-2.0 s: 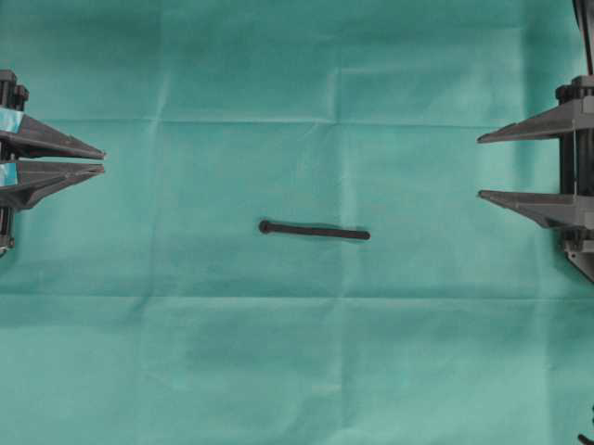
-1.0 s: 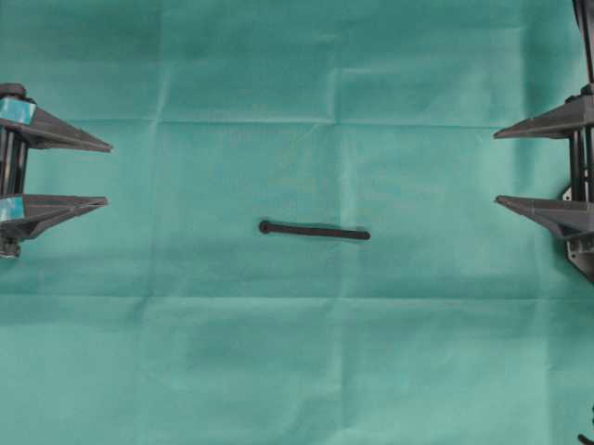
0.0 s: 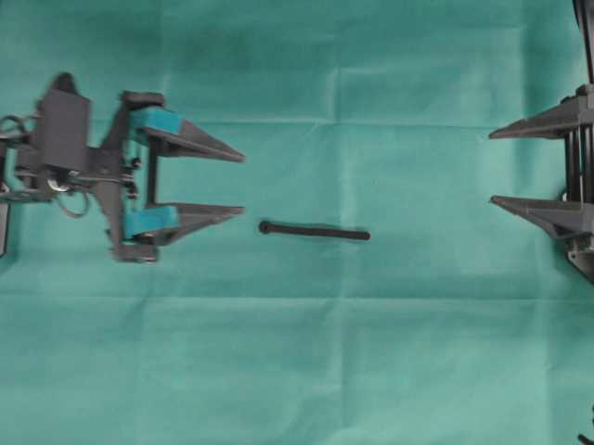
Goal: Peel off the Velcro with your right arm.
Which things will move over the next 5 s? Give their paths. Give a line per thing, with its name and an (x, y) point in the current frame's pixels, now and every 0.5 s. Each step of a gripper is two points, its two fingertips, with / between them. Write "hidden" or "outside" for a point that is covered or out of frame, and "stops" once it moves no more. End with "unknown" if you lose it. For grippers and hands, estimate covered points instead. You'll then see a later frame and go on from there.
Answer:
black Velcro strap: (314, 231) (314, 231) (314, 231) (314, 231) (314, 231) (313, 230) (312, 229) (310, 228) (306, 222) (289, 220) (270, 210)
robot's left gripper: (251, 157)/(247, 220) (289, 159)/(287, 220) (321, 169)/(321, 226) (323, 186)/(323, 239) (318, 206)/(318, 255) (317, 217)/(317, 263) (317, 220)/(317, 264) (315, 235)/(315, 241) (312, 226)/(312, 233) (290, 225)/(290, 232) (267, 215)/(267, 222)
robot's right gripper: (503, 201)/(498, 140) (502, 201)/(497, 141) (501, 203)/(496, 144) (500, 204)/(496, 145) (499, 205)/(495, 147) (499, 206)/(495, 148) (499, 207)/(494, 149) (499, 207)/(494, 149) (501, 207)/(497, 148) (488, 203)/(484, 135) (429, 216)/(425, 150)

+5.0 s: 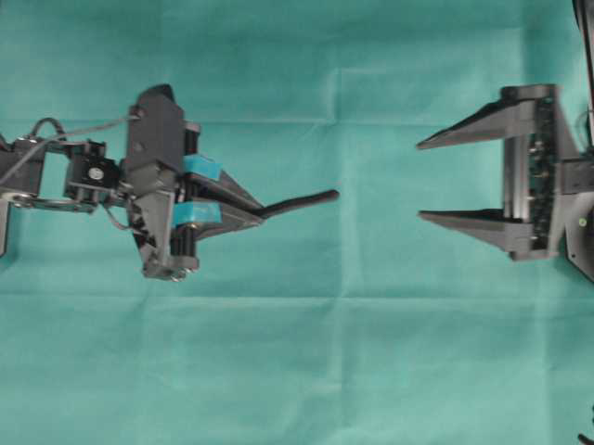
black Velcro strap: (270, 210) (253, 203) (239, 199) (239, 203) (239, 203) (239, 203) (238, 201) (237, 197) (237, 197) (237, 193) (239, 192)
robot's left gripper: (267, 215)/(267, 222) (248, 206)/(249, 212) (234, 206)/(234, 212) (234, 210)/(234, 215) (234, 210)/(234, 216) (234, 211)/(234, 216) (234, 203)/(234, 208) (234, 202)/(234, 207) (233, 202)/(233, 208) (234, 198)/(234, 204) (235, 196)/(235, 201)
robot's right gripper: (429, 216)/(425, 150) (371, 226)/(365, 166) (347, 206)/(344, 155) (328, 193)/(326, 163) (319, 193)/(317, 163) (310, 195)/(307, 165) (309, 196)/(306, 167) (307, 197)/(304, 168) (310, 198)/(307, 169) (310, 196)/(307, 167) (306, 187)/(305, 182)

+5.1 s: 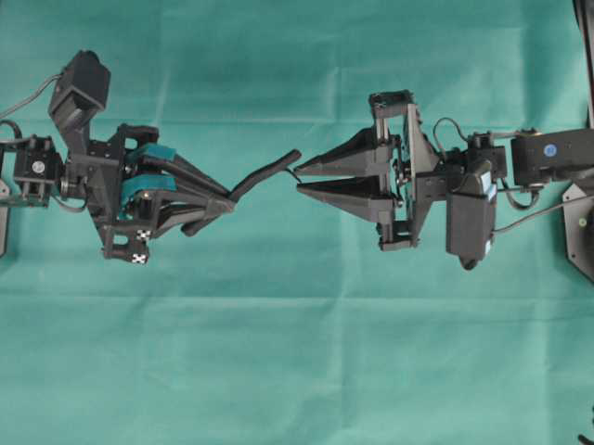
robot's right gripper: (306, 185)/(305, 180) (305, 182)/(304, 177) (302, 179)/(301, 174) (301, 179)/(301, 174) (300, 180)/(299, 175) (299, 174)/(299, 170) (299, 169)/(299, 169) (299, 168)/(299, 168) (299, 175)/(298, 163) (299, 176)/(298, 160) (298, 167)/(298, 167)

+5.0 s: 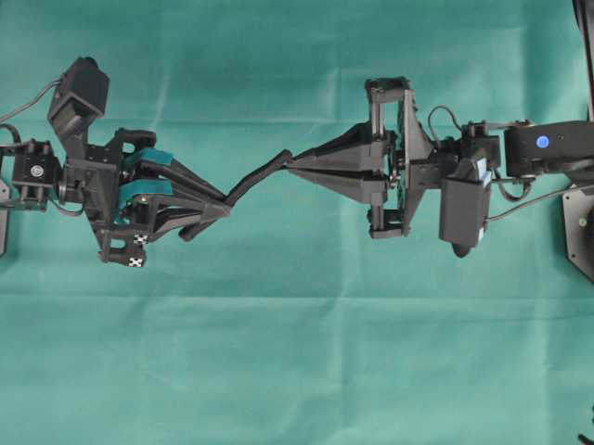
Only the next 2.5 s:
robot's right gripper: (298, 167)/(298, 167) (297, 169)/(297, 169) (294, 184)/(294, 184) (285, 198)/(285, 198) (276, 212)/(276, 212) (256, 231)/(256, 231)

